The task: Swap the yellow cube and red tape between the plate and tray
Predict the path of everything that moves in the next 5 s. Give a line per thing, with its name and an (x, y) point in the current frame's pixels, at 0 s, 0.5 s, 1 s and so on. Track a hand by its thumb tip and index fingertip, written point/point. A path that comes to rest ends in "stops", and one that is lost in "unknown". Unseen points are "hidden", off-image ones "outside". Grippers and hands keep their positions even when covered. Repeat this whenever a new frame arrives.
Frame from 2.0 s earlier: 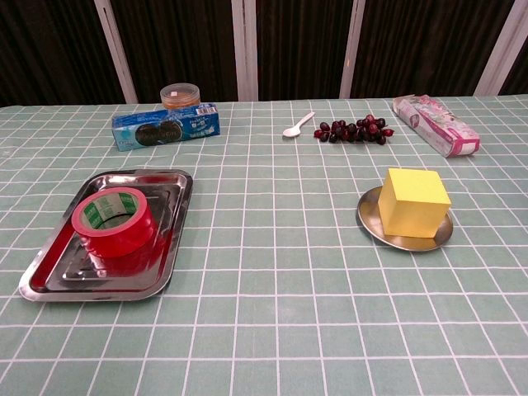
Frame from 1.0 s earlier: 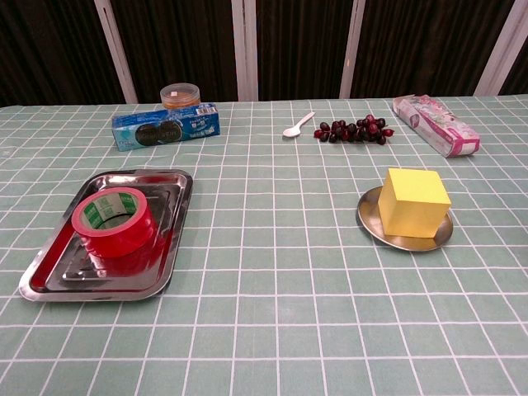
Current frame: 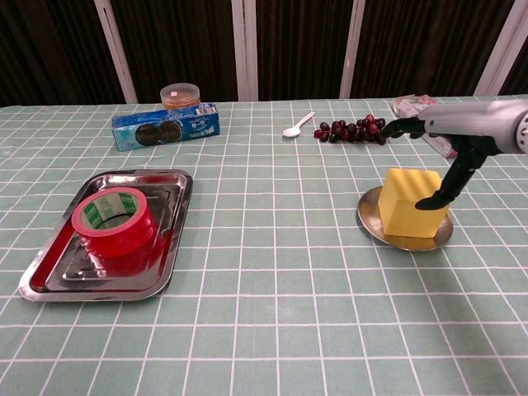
yellow cube: (413, 203) (413, 203) (413, 203) (400, 194) (333, 155) (288, 173) (278, 181) stops
right robot hand: (417, 205)/(380, 136) (406, 205)/(375, 144) (408, 215)/(380, 166) (387, 201)/(370, 167) (318, 162)/(302, 128) (273, 179)/(261, 148) (310, 178)/(291, 127) (428, 127)/(402, 49) outside outside outside

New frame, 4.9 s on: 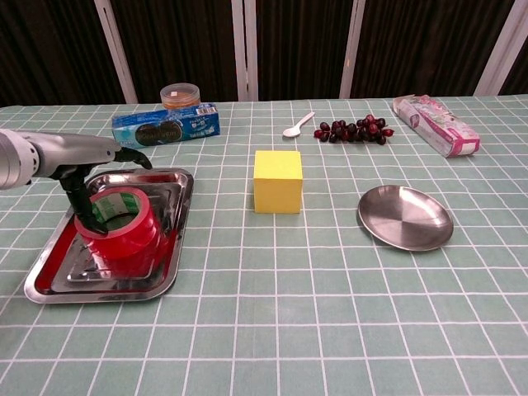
yellow cube: (278, 181) (278, 181) (278, 181) (278, 181) (278, 181) (278, 181) (298, 177) stops
red tape roll: (116, 222) (120, 223) (121, 223) (122, 221) (141, 203) (224, 195) (291, 237) (296, 250) stops
left robot hand: (106, 232)/(150, 167) (104, 242)/(158, 171) (97, 253)/(149, 185) (98, 248)/(148, 185) (116, 230)/(165, 165) (199, 224)/(247, 156) (268, 262)/(312, 201) (290, 262)/(328, 197) (287, 199)/(322, 137) (284, 182)/(317, 127) (296, 202)/(327, 154)

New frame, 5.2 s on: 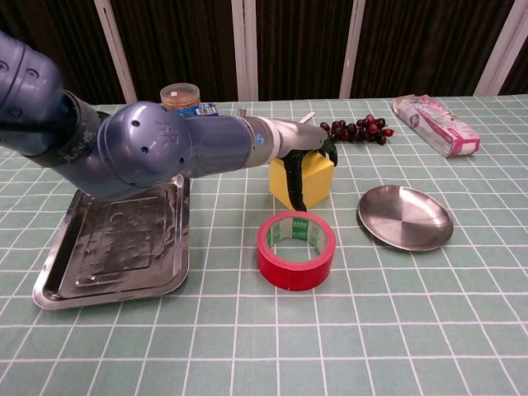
yellow cube: (301, 177) (306, 166) (240, 134) (98, 143) (104, 204) (110, 215) stops
left robot hand: (304, 211)/(335, 165) (318, 191)/(340, 143) (252, 162)/(280, 113) (107, 174)/(145, 132) (109, 228)/(148, 184) (120, 230)/(167, 177) outside outside outside outside outside
right robot hand: outside outside outside outside outside outside outside (492, 243)/(431, 115) (358, 293)/(297, 180) (292, 292)/(241, 194) (284, 284)/(241, 201)

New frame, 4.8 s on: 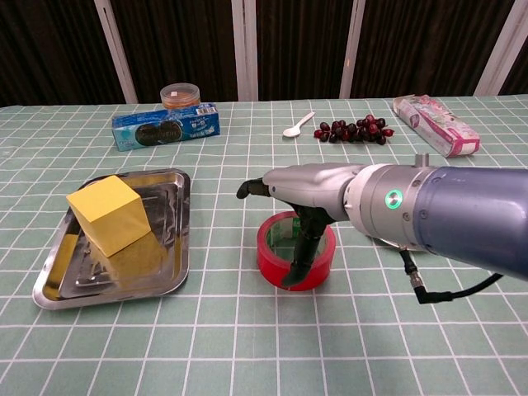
red tape roll: (296, 250) (299, 254) (302, 254) (311, 227) (352, 178) (408, 171) (422, 196) (421, 206) (410, 204) (404, 208) (403, 210)
right robot hand: (283, 284)/(238, 196) (285, 284)/(245, 208) (286, 282)/(253, 219) (293, 254)/(267, 200) (333, 202)/(308, 155) (390, 190)/(365, 150) (406, 213)/(379, 172) (405, 224)/(373, 175) (395, 222)/(361, 165) (386, 219)/(349, 155) (421, 161)/(385, 76)

